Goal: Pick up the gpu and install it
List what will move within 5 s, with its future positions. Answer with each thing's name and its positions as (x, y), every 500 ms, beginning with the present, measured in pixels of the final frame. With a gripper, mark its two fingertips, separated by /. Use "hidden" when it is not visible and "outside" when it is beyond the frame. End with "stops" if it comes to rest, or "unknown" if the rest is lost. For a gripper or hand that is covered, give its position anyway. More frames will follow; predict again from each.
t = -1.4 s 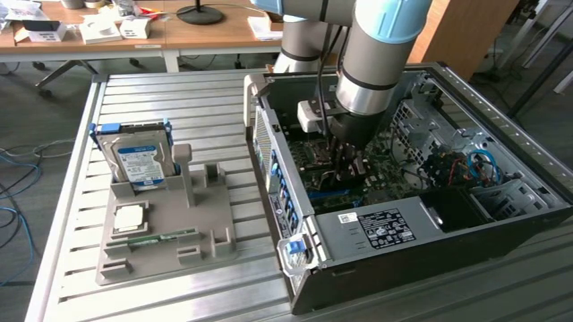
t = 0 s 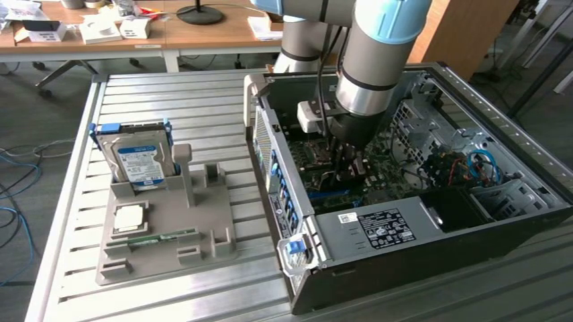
gripper: (333, 176)/(336, 183) (333, 175)/(336, 183) (332, 174)/(337, 184) (332, 174)/(337, 184) (333, 171)/(338, 181) (334, 168)/(339, 178) (336, 162)/(341, 172) (338, 155)/(343, 166) (341, 147)/(346, 157) (344, 137)/(349, 148) (347, 129)/(352, 140)

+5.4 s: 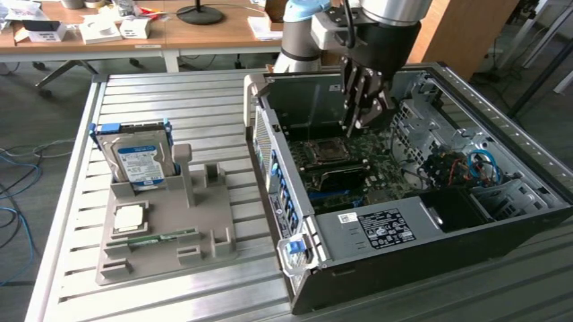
gripper: (348, 124)/(354, 134) (349, 121)/(355, 131) (350, 121)/(355, 131) (350, 121)/(355, 131) (350, 122)/(355, 130) (352, 126)/(352, 126) (352, 126)/(352, 126) (349, 127)/(349, 127) (347, 131)/(348, 131) (346, 135)/(346, 135) (345, 139)/(345, 139)

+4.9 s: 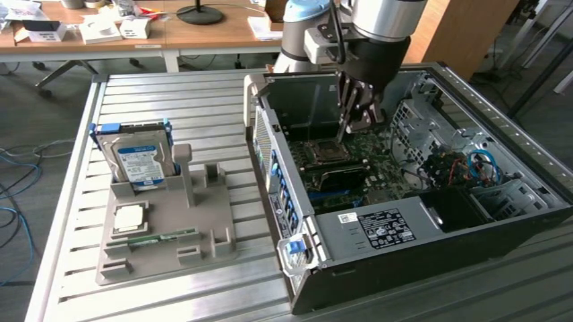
gripper: (345, 138)/(345, 139) (344, 142)/(344, 143) (342, 146)/(342, 147) (341, 150)/(341, 150) (340, 154)/(340, 154) (339, 158)/(339, 158) (338, 159)/(338, 159) (336, 159)/(336, 159) stops

